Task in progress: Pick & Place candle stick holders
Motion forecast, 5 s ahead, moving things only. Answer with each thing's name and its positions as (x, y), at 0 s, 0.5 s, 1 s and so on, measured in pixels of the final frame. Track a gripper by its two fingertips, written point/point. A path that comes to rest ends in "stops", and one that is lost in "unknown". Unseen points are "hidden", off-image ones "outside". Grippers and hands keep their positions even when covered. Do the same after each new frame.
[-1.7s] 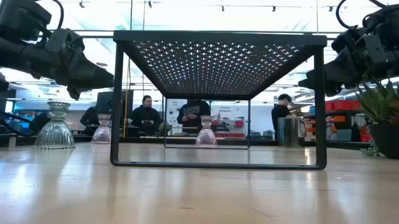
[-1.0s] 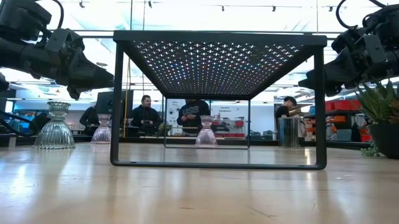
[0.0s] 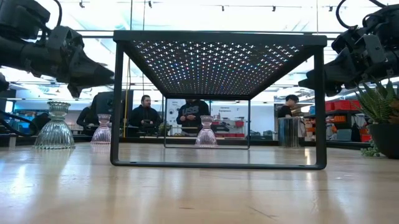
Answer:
robot's right gripper: (305, 78)/(299, 86) (304, 77)/(298, 85) (301, 66)/(296, 74) outside/(307, 14) (291, 14)/(295, 28) (296, 69)/(304, 68) (297, 84)/(302, 79) (291, 86)/(299, 85) (288, 86)/(300, 85) (288, 105)/(304, 109) (282, 111)/(297, 113)

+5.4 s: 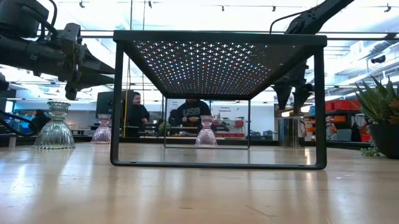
robot's right gripper: (281, 110)/(295, 113) (273, 106)/(287, 113) (275, 107)/(288, 113) (282, 110)/(293, 113) (285, 116)/(298, 117) (281, 119)/(295, 120) (281, 119)/(294, 120) (280, 113)/(294, 114) (282, 117)/(296, 119) (279, 116)/(294, 119) (279, 120)/(294, 123)

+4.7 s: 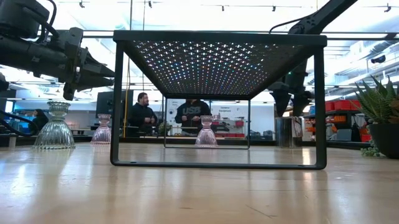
shiny metal cup: (287, 132) (287, 132) (286, 132) (285, 132) (284, 132) (284, 132) (285, 132) (289, 131) (283, 115) (273, 75) (263, 41)
robot's right gripper: (279, 118)/(294, 120) (278, 120)/(292, 123) (277, 121)/(292, 123) (276, 124)/(291, 126) (275, 125)/(291, 126) (277, 125)/(292, 125) (278, 126)/(292, 125) (280, 125)/(294, 125) (277, 110)/(290, 112) (264, 62)/(273, 69) (259, 12)/(263, 28)

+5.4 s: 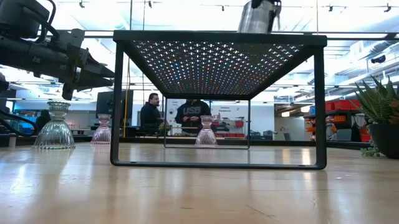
shiny metal cup: (256, 23) (239, 40) (237, 46) (238, 54) (239, 60) (237, 63) (234, 63) stops
robot's right gripper: (252, 9)/(256, 27) (232, 25)/(241, 43) (230, 32)/(240, 46) (231, 37)/(239, 50) (234, 46)/(243, 59) (227, 44)/(237, 58) (226, 41)/(235, 56) (224, 45)/(231, 55) (220, 45)/(227, 55) (205, 41)/(214, 51) (201, 60)/(211, 69)

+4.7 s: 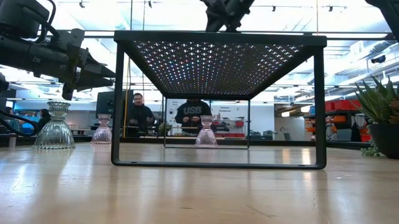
pink glass candlestick holder: (206, 133) (206, 133) (206, 133) (206, 133) (206, 133) (207, 133) (207, 133) (207, 133) (207, 133) (207, 119) (207, 84)
robot's left gripper: (112, 82)/(115, 75) (113, 82)/(115, 75) (113, 82)/(115, 75) (113, 82)/(115, 75) (113, 82)/(115, 75) (113, 82)/(115, 75) (113, 82)/(115, 75) (113, 82)/(115, 75) (113, 82)/(115, 75) (113, 78)/(116, 71) (115, 72)/(117, 63)
robot's right gripper: (203, 43)/(213, 53) (199, 74)/(209, 81) (204, 84)/(214, 89) (203, 101)/(213, 105) (200, 112)/(212, 116) (199, 112)/(210, 115) (202, 113)/(212, 115) (203, 119)/(213, 121) (203, 120)/(211, 121) (207, 117)/(212, 119) (209, 83)/(215, 86)

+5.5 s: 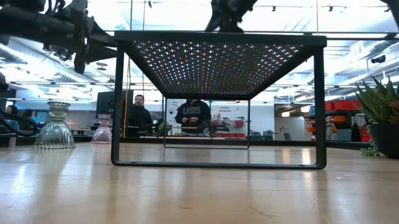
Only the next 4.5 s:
pink glass candlestick holder: (207, 50) (194, 28) (185, 15) (180, 13) (174, 13) (174, 13) (175, 13) (175, 13) (174, 28) (174, 38)
robot's left gripper: (122, 53)/(124, 44) (143, 37)/(147, 18) (159, 34)/(161, 9) (166, 27)/outside (169, 22)/outside (183, 26)/outside (193, 23)/outside (193, 20)/outside (192, 29)/(193, 13) (191, 34)/(191, 24)
robot's right gripper: (204, 34)/(209, 41) (197, 3)/(201, 14) outside/(200, 3) outside/(197, 5) outside/(189, 0) outside outside/(190, 1) outside/(190, 5) outside/(199, 9) (224, 1)/(227, 10)

